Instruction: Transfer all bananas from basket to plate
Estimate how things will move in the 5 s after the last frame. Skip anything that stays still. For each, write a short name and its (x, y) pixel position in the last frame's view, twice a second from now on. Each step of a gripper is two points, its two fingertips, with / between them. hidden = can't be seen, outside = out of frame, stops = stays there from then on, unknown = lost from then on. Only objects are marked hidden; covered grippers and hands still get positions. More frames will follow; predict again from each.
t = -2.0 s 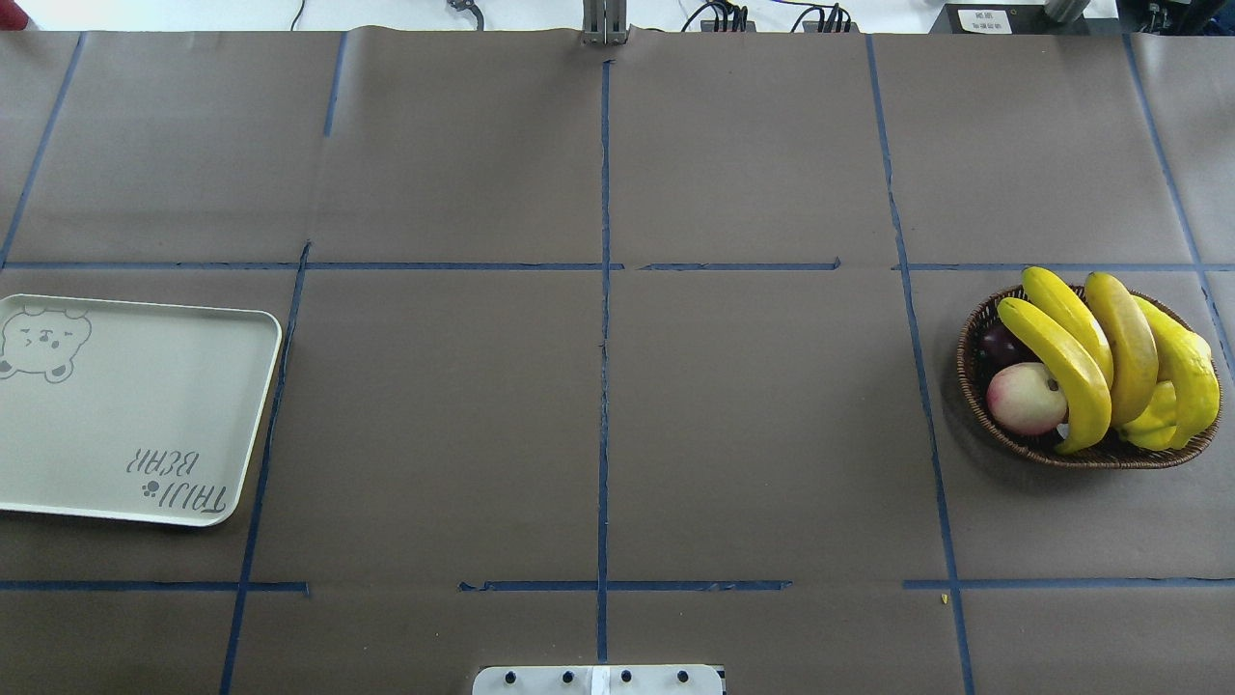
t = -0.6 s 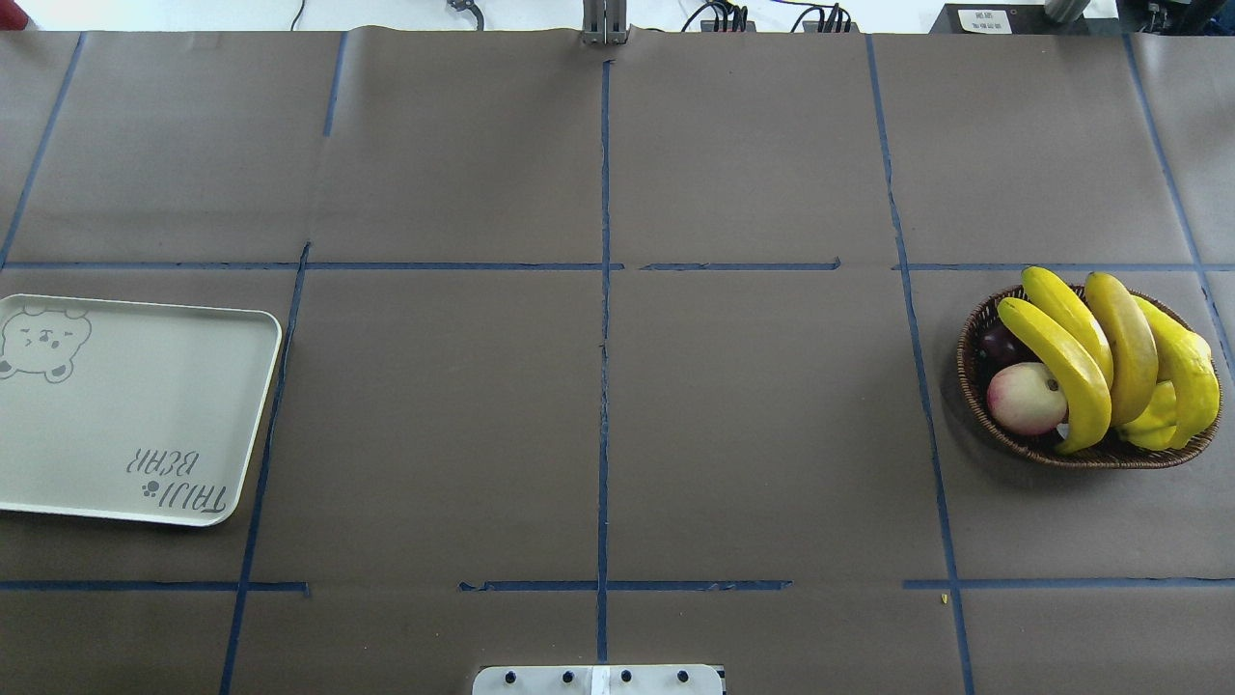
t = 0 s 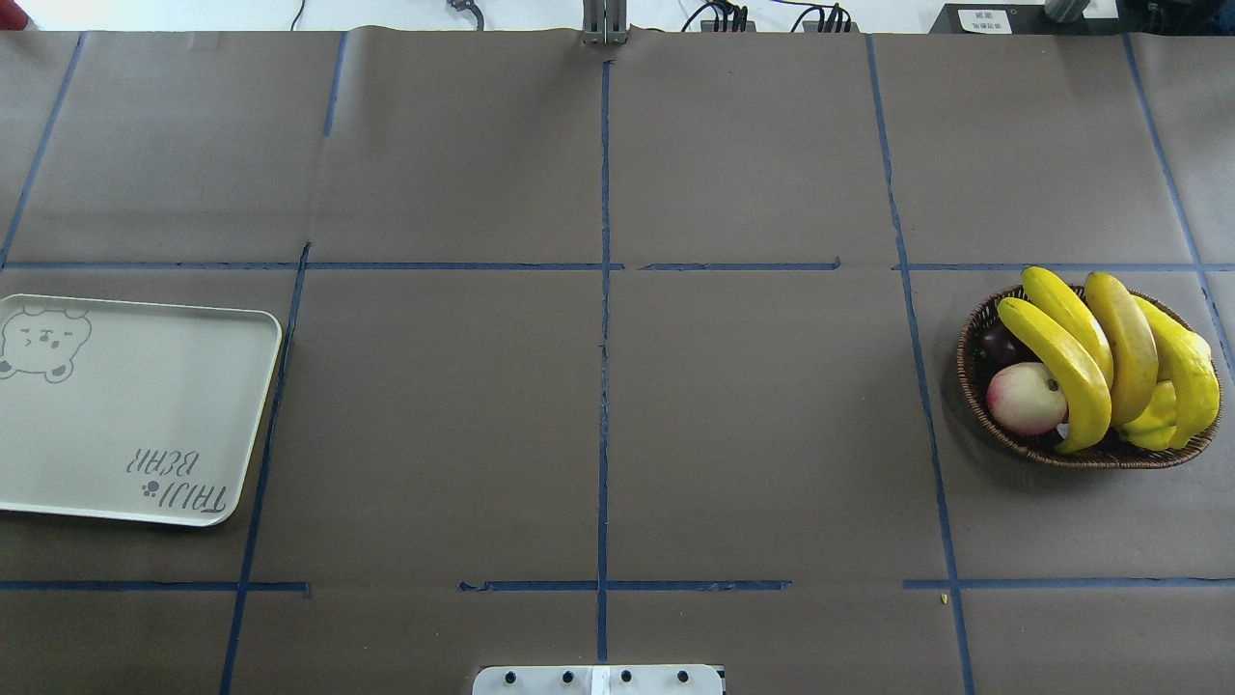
robot's right gripper: outside outside outside outside outside (1133, 314)/(1197, 298) (1088, 368)/(1146, 346) (1068, 396)/(1124, 372) (1064, 404)/(1114, 382) (1068, 401)/(1101, 386) (1074, 397)/(1095, 387)

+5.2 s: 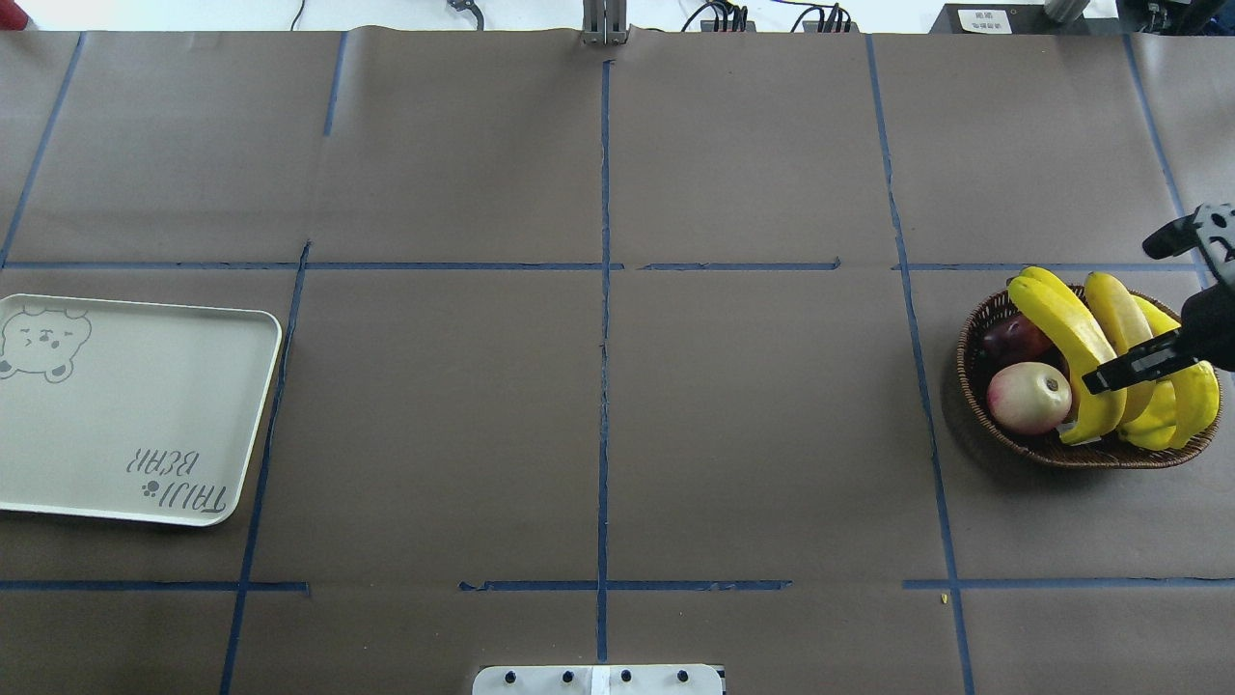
yellow banana: (1077, 353) (1072, 276) (850, 236) (674, 259) (618, 303) (598, 321) (585, 331) (592, 335) (599, 337) (552, 331) (417, 329)
robot's left gripper: outside outside outside (173, 252)/(226, 218) (396, 241)/(438, 176) (525, 267)/(573, 197) (591, 309)/(640, 249) (608, 301)/(632, 272) (608, 296)/(627, 273) (576, 284)/(593, 264) (417, 271)/(433, 254)
robot's right gripper: (1087, 385)/(1108, 376) (1098, 299)/(1116, 298) (826, 256)/(850, 260) (654, 296)/(680, 303) (597, 344)/(622, 350) (575, 360)/(601, 366) (569, 361)/(595, 367) (573, 361)/(599, 367) (565, 356)/(609, 367) (557, 342)/(631, 362) (592, 303)/(665, 326)

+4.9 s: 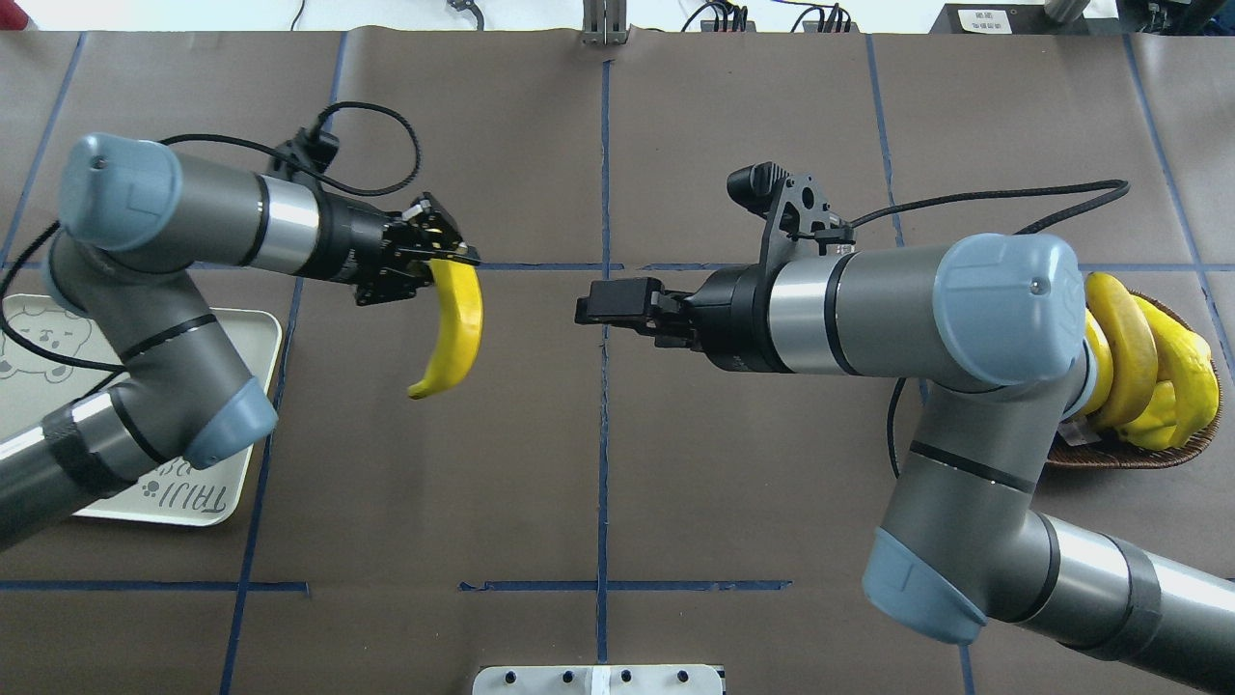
yellow banana: (453, 324) (281, 348) (108, 372) (20, 385) stops
robot's left gripper: (466, 276)/(482, 259) (198, 290)/(216, 280) (53, 349)/(75, 344) (18, 364)/(41, 360) outside/(41, 359) outside/(35, 330) outside/(20, 254) (61, 270)/(119, 244) (143, 286)/(202, 262) stops
robot's right gripper: (579, 313)/(652, 335) (675, 260)/(747, 285) (756, 239)/(830, 255) (773, 240)/(847, 254) (779, 238)/(854, 253) (898, 250)/(971, 256) (1101, 314)/(1173, 318) (1166, 365)/outside (1191, 383)/outside (1175, 387)/outside (1167, 389)/(1233, 381)

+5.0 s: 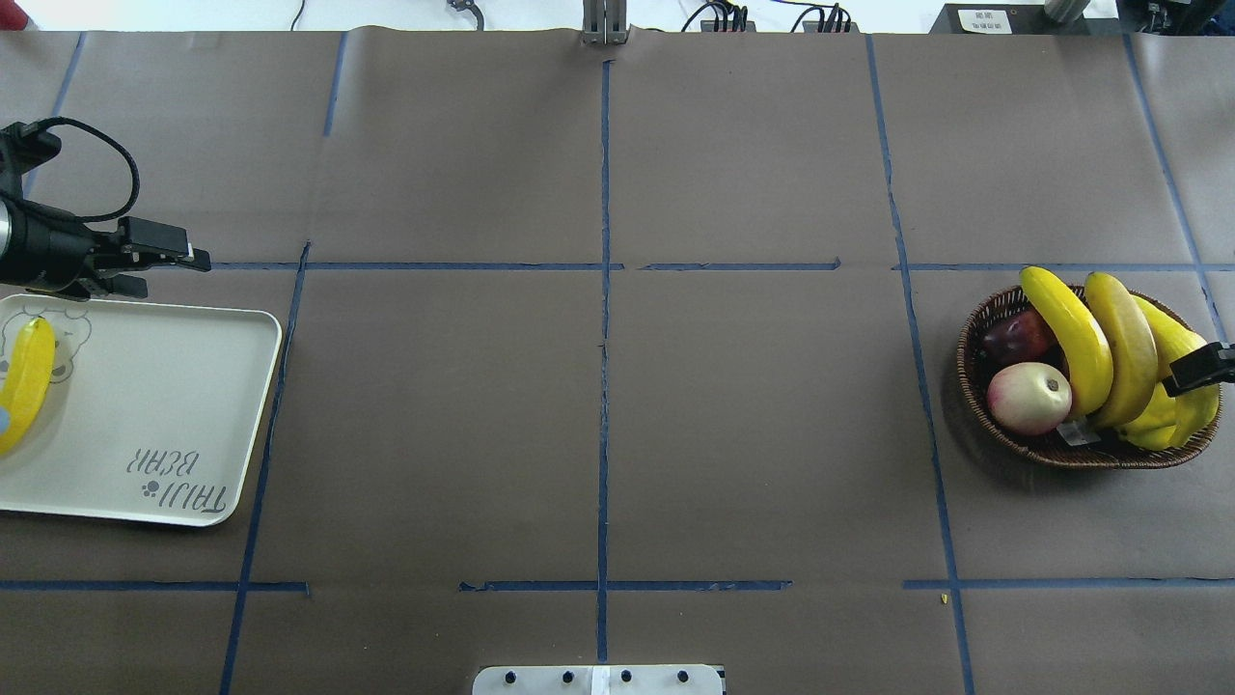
bright yellow banana: (1183, 369) (1183, 363) (1198, 327) (1005, 291) (813, 254) (677, 264) (592, 313) (553, 334) (553, 335) (552, 336) (513, 332)
robot's left gripper: (148, 288)/(207, 264) (144, 290)/(203, 266) (142, 292)/(201, 267) (156, 288)/(215, 263) (281, 277)/(334, 234) (394, 244)/(440, 183) (491, 251)/(540, 184) (530, 292)/(580, 232) (552, 302)/(595, 253) (562, 289)/(582, 268) (552, 279)/(572, 259)
robot's right gripper: (1167, 389)/(1233, 381) (1167, 374)/(1193, 371) (1216, 341)/outside (1146, 252)/(1171, 251) (819, 234)/(846, 239) (602, 306)/(630, 312) (542, 359)/(570, 365) (537, 362)/(564, 367) (536, 361)/(564, 366) (533, 360)/(563, 365) (518, 351)/(594, 367)

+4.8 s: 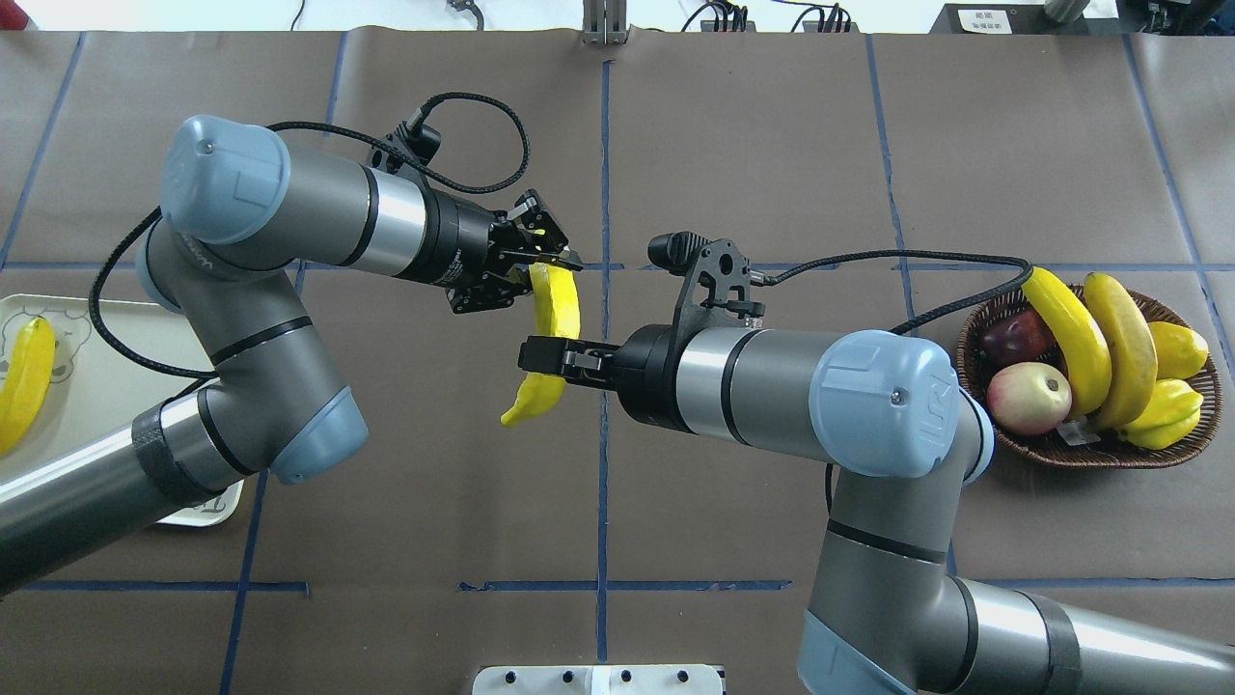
bright yellow banana: (550, 336) (475, 328) (352, 344) (196, 376) (54, 405) stops
robot's left gripper: (558, 286)/(578, 265) (524, 279)/(543, 261) (340, 277)/(360, 266) (134, 337)/(158, 334) (78, 361)/(103, 358) (46, 354)/(99, 350) (41, 344)/(112, 337) (21, 305)/(88, 291) (36, 290)/(103, 275) (43, 292)/(109, 279) (46, 296)/(112, 283)
robot's right gripper: (522, 356)/(578, 367) (536, 350)/(612, 366) (605, 346)/(680, 363) (732, 295)/(811, 313) (801, 290)/(880, 301) (821, 294)/(900, 303) (894, 304)/(972, 306) (1082, 357)/(1157, 337) (1141, 389)/(1211, 367) (1114, 377)/(1180, 362) (1116, 379)/(1178, 366)

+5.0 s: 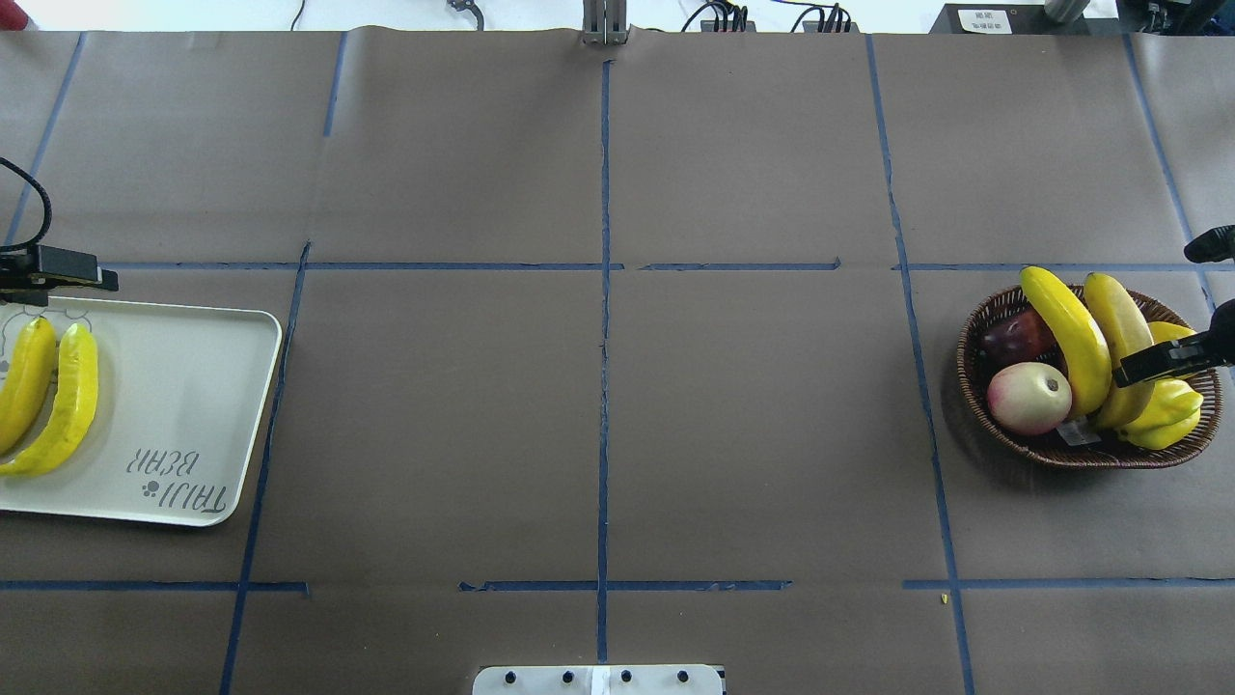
dark yellow banana: (1125, 347) (1127, 347) (1130, 347) (1131, 347) (1131, 347) (1131, 347) (1132, 346) (1147, 319) (1174, 256) (1058, 193) (851, 223)
robot's left gripper: (46, 296)/(112, 283) (50, 299)/(116, 287) (49, 302)/(115, 289) (50, 302)/(116, 290) (50, 302)/(116, 289) (50, 302)/(116, 290) (52, 304)/(118, 291) (57, 306)/(123, 295) (62, 303)/(128, 291) (141, 282)/(202, 260) (262, 263)/(309, 220)
robot's right gripper: (1117, 379)/(1178, 367) (1124, 378)/(1172, 369) (1129, 376)/(1162, 370) (1128, 376)/(1164, 369) (1127, 376)/(1166, 369) (1126, 379)/(1167, 372) (1128, 382)/(1165, 375) (1138, 363)/(1166, 358) (1197, 298)/(1224, 297) (1040, 220)/(1065, 227) (810, 246)/(836, 254)

